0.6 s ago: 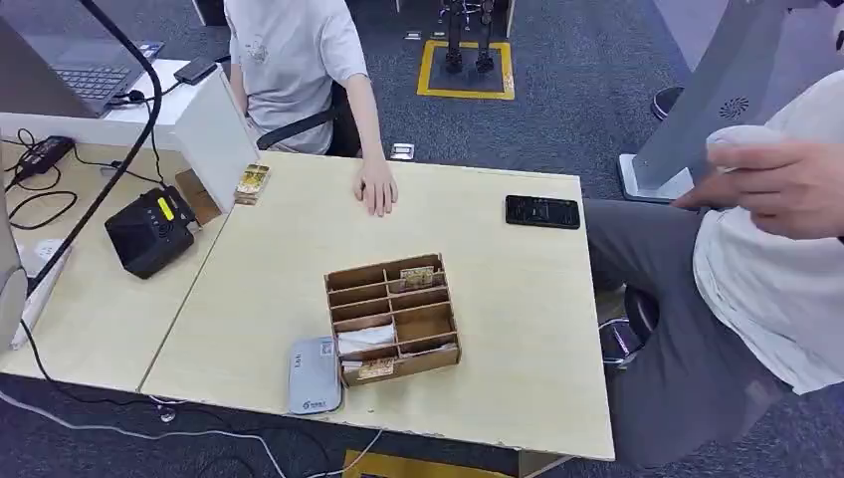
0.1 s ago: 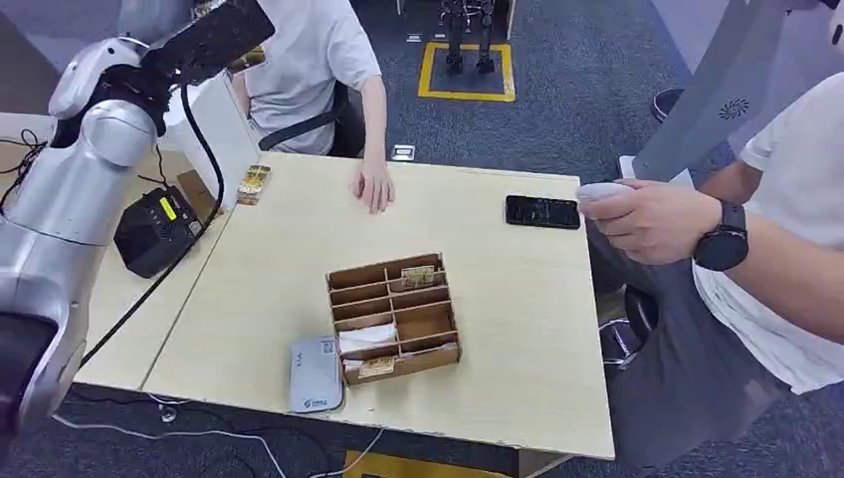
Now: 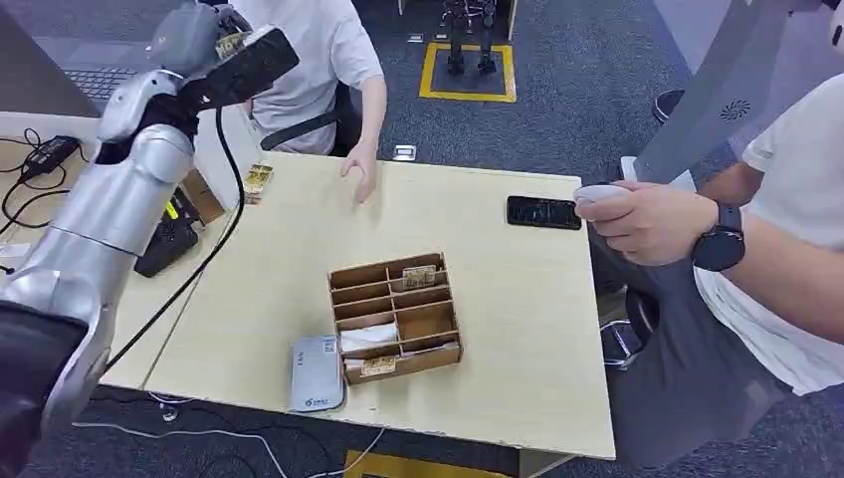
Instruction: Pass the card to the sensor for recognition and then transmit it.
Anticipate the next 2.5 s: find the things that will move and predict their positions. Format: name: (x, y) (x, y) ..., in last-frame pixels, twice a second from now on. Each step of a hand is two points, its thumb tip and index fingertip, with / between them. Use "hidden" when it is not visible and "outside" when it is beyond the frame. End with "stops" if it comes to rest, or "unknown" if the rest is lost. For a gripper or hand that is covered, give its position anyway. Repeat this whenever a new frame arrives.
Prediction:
small gold card: (235, 46) (261, 124) hidden hidden hidden (243, 182)
white VR controller: (612, 206) (607, 206) (624, 276) hidden hidden hidden
left robot hand: (235, 54)/(247, 29) (257, 132)/(265, 111) (264, 143)/(269, 119) outside outside outside
card recipient's hand: (342, 176)/(356, 201) (268, 127)/(262, 144) (270, 148)/(270, 169) (259, 161)/(262, 179) (247, 173)/(254, 188) (240, 181)/(249, 194)
operator's right hand in image, with wristwatch: (612, 184)/(576, 210) (609, 185)/(572, 210) (624, 251)/(584, 283) outside outside outside

